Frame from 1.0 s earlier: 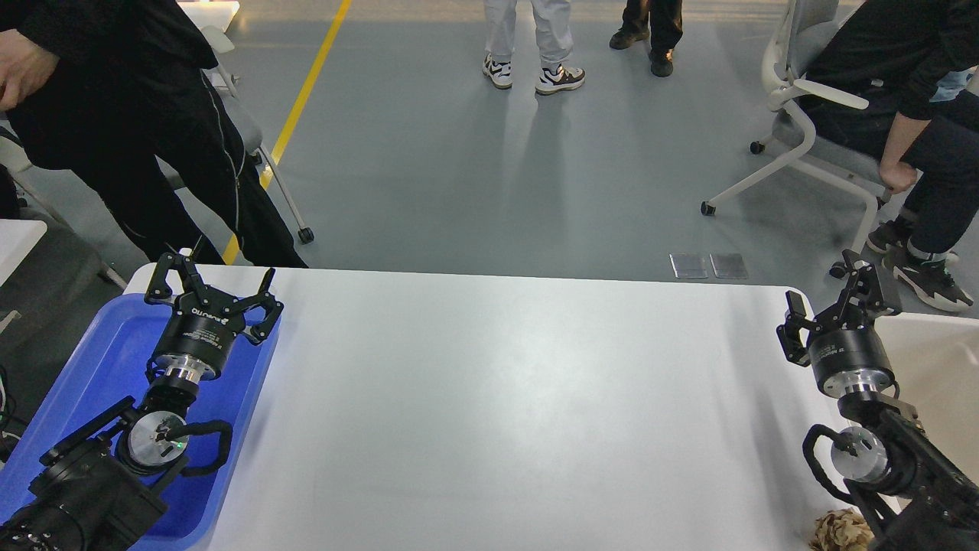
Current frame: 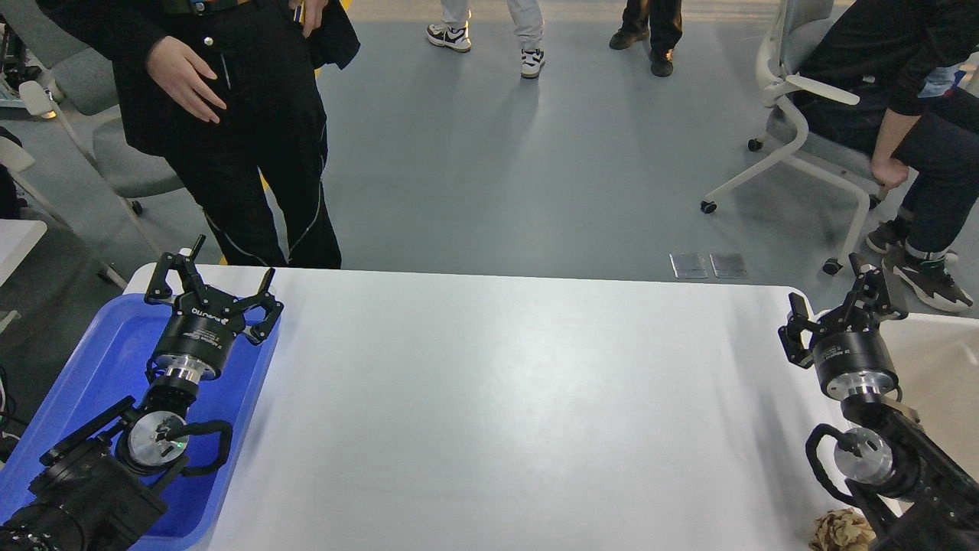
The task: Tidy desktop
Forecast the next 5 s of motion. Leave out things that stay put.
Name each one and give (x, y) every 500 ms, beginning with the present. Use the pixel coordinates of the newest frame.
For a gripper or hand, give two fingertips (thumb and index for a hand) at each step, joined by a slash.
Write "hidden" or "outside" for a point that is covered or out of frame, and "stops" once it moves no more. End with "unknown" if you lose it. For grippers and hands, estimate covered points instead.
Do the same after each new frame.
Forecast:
crumpled brown paper ball: (843, 533) (843, 533) (843, 533) (843, 533) (843, 533) (843, 533) (843, 533) (843, 529) (843, 522) (849, 504) (873, 468)
human hand on the left: (216, 77)/(225, 107) (310, 82)/(317, 110) (400, 88)/(400, 113) (487, 77)/(483, 101) (545, 47)/(539, 70) (603, 37)/(596, 59) (676, 50)/(668, 73) outside outside outside outside
human hand on the right: (907, 171)/(895, 187) (899, 168)/(887, 183) (889, 165)/(879, 179) (873, 157)/(862, 171) (856, 148)/(843, 163) stops
robot's right gripper: (868, 257)/(810, 292) (862, 249)/(809, 292) (871, 229)/(847, 287) (855, 312)/(896, 349) (841, 452)/(904, 454) (830, 504)/(891, 499) (820, 515)/(881, 512) (804, 520)/(863, 519) (817, 523)/(824, 523) (822, 517)/(822, 517) (852, 473)/(852, 473)

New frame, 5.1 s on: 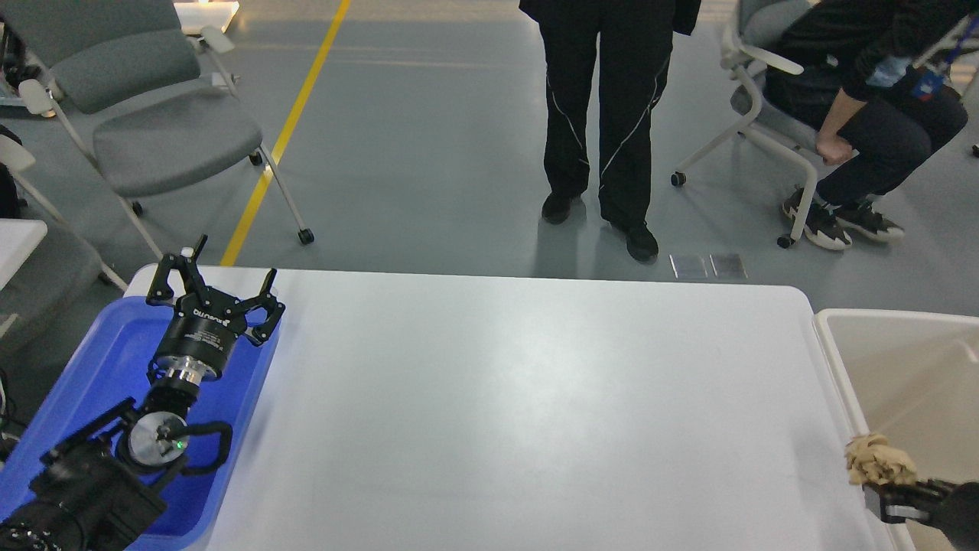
crumpled brown paper ball: (880, 461) (933, 396) (968, 323) (974, 306) hidden hidden (977, 448) (954, 452) (931, 456) hidden hidden
human hand on the right: (852, 147)/(838, 161) (852, 141)/(837, 154) (857, 116)/(838, 127) outside outside outside outside outside outside outside outside
robot's right gripper: (858, 466)/(858, 466) (913, 392)/(913, 392) (957, 328)/(957, 328) outside outside outside outside outside outside outside outside

